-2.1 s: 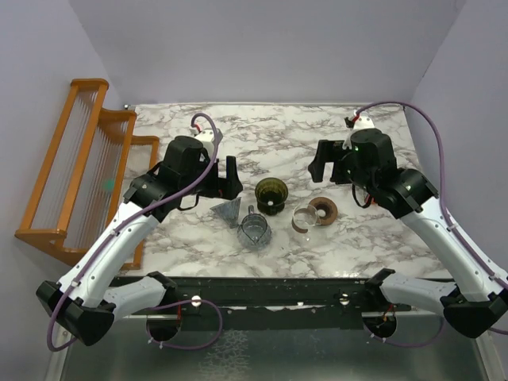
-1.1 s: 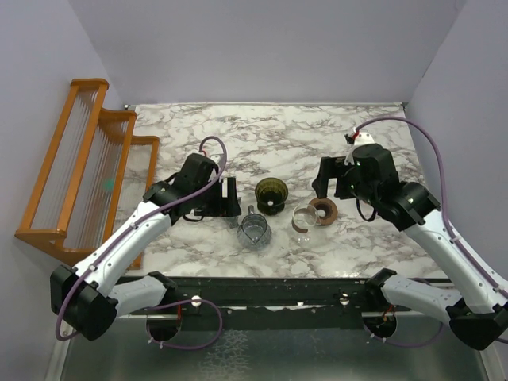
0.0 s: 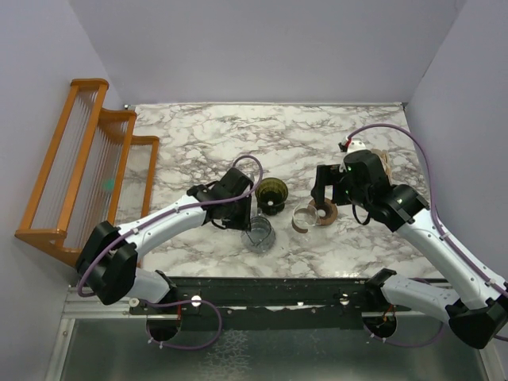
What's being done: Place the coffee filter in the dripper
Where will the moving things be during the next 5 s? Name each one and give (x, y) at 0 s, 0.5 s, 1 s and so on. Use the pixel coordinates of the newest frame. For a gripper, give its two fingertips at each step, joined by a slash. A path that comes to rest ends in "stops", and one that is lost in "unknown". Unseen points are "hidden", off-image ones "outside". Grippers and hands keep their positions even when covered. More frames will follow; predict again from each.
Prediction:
grey glass pitcher: (258, 233) (269, 237) stops
wooden ring holder: (322, 211) (322, 211) (322, 211) (322, 211) (322, 211) (322, 211) (322, 211) (322, 211) (323, 206) (326, 179) (307, 171)
robot's left gripper: (247, 229)/(251, 229) (256, 228)/(258, 229) (262, 229)/(264, 229) (259, 227)/(267, 228) (252, 218)/(267, 222) (244, 210)/(263, 214) (238, 204)/(262, 209) (235, 203)/(261, 209) (234, 201)/(260, 208) (227, 196)/(256, 202) (217, 189)/(248, 195)
robot's right gripper: (313, 192)/(342, 189) (313, 192)/(342, 189) (313, 194)/(342, 191) (316, 194)/(346, 193) (323, 204)/(349, 205) (326, 210)/(347, 213) (327, 207)/(344, 211) (328, 212)/(338, 215) (331, 212)/(339, 215) (337, 177)/(345, 180) (315, 166)/(324, 167)

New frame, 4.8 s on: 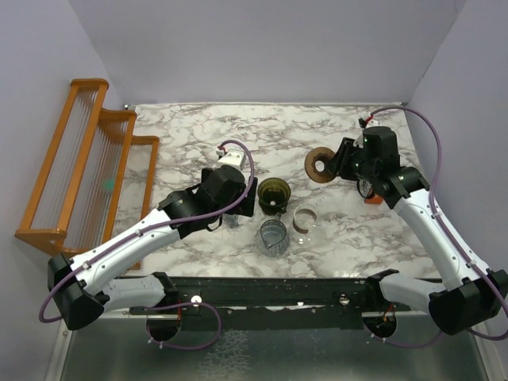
wooden ring holder: (321, 164) (286, 182) (272, 199) (272, 221) (275, 229) (275, 235) stops
robot's left gripper: (222, 194)/(252, 200) (210, 182)/(242, 187) (202, 180)/(234, 184) (201, 181)/(234, 185) (202, 182)/(234, 186) (202, 182)/(234, 186) (202, 183)/(234, 187) (202, 185)/(234, 189) (200, 186)/(232, 188) (192, 192)/(219, 185) (195, 212)/(216, 196)
robot's right gripper: (327, 165)/(336, 167) (292, 179)/(300, 177) (275, 197)/(282, 191) (274, 215)/(279, 207) (277, 223)/(282, 215) (276, 228)/(280, 220) (275, 228)/(279, 220) (272, 229)/(280, 216) (271, 220)/(282, 205) (276, 205)/(292, 191) (280, 199)/(297, 187)

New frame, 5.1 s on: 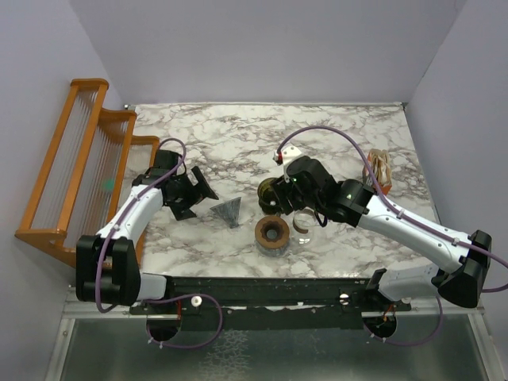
ribbed glass dripper cone: (228, 212) (228, 212) (229, 213) (230, 216) (230, 214) (229, 203) (243, 197) (252, 195) (259, 198) (267, 206) (273, 217)
robot's left gripper: (197, 213)/(217, 197) (204, 216)/(221, 199) (212, 213)/(219, 205) (217, 208)/(217, 208) (216, 206)/(216, 206) (215, 191)/(215, 191) (236, 181)/(236, 181) (241, 179)/(241, 179) (249, 183)/(249, 183) (255, 190)/(255, 190) (262, 205)/(262, 205)
robot's right gripper: (280, 199)/(297, 187) (283, 203)/(300, 191) (286, 206)/(303, 194) (286, 207)/(303, 196) (283, 207)/(301, 196) (275, 200)/(294, 191) (267, 194)/(282, 191) (274, 195)/(285, 196) (272, 200)/(279, 202) (281, 204)/(282, 204) (289, 215)/(289, 215)

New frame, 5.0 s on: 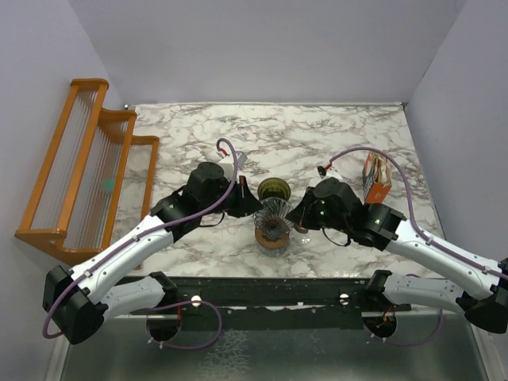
robot's left gripper: (263, 205)/(263, 205) (261, 212)/(261, 212) (260, 214)/(260, 214) (260, 215)/(260, 215) (258, 217)/(258, 217) (259, 216)/(259, 216) (259, 215)/(259, 215) (255, 220)/(261, 221) (249, 219)/(262, 222) (250, 211)/(266, 215) (237, 194)/(261, 201)
robot's right gripper: (289, 215)/(290, 215) (290, 221)/(290, 221) (287, 222)/(287, 222) (286, 222)/(287, 222) (285, 221)/(285, 221) (285, 221)/(285, 221) (285, 220)/(287, 221) (285, 222)/(290, 223) (286, 224)/(293, 225) (286, 208)/(300, 209) (311, 182)/(329, 182)

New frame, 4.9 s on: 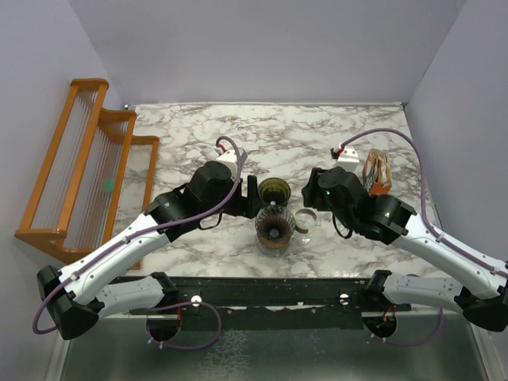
brown paper coffee filter: (379, 168) (379, 168) hidden (379, 168) (379, 168) (379, 168) (378, 168) (378, 168) (379, 167) (379, 164) (379, 157)
robot's left gripper: (241, 197)/(263, 203) (229, 193)/(256, 201) (223, 193)/(251, 203) (218, 196)/(246, 206) stops
robot's right gripper: (304, 189)/(321, 190) (337, 162)/(356, 162) (362, 150)/(376, 151) (375, 150)/(388, 152) (376, 154)/(384, 155) (376, 154)/(381, 155) (377, 156)/(377, 156) (379, 150)/(379, 150) (379, 149)/(381, 149) (381, 146)/(381, 146) (386, 139)/(386, 139)

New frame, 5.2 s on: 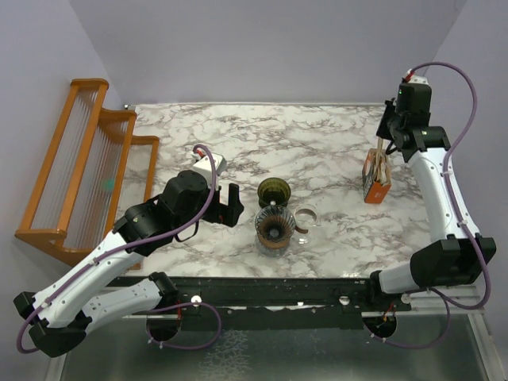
brown paper coffee filter: (379, 155) (360, 133) (332, 137) (295, 167) (277, 198) (270, 204) (267, 205) (267, 202) (271, 202) (271, 205) (271, 210)
robot's left gripper: (214, 197)/(243, 207) (215, 196)/(244, 206) (220, 191)/(248, 202) (229, 179)/(256, 196) (239, 189)/(262, 210) (246, 199)/(262, 217) (255, 212)/(255, 213) (257, 216)/(257, 216) (264, 218)/(264, 218) (266, 223)/(266, 223) (266, 228)/(266, 228)
robot's right gripper: (385, 128)/(385, 128) (372, 114)/(372, 114) (343, 119)/(343, 119) (297, 150)/(297, 150) (267, 179)/(267, 179) (263, 187)/(263, 187) (265, 188)/(265, 188) (266, 190)/(266, 177) (282, 187)/(290, 166) (293, 201)/(300, 180) (296, 217)/(298, 196)

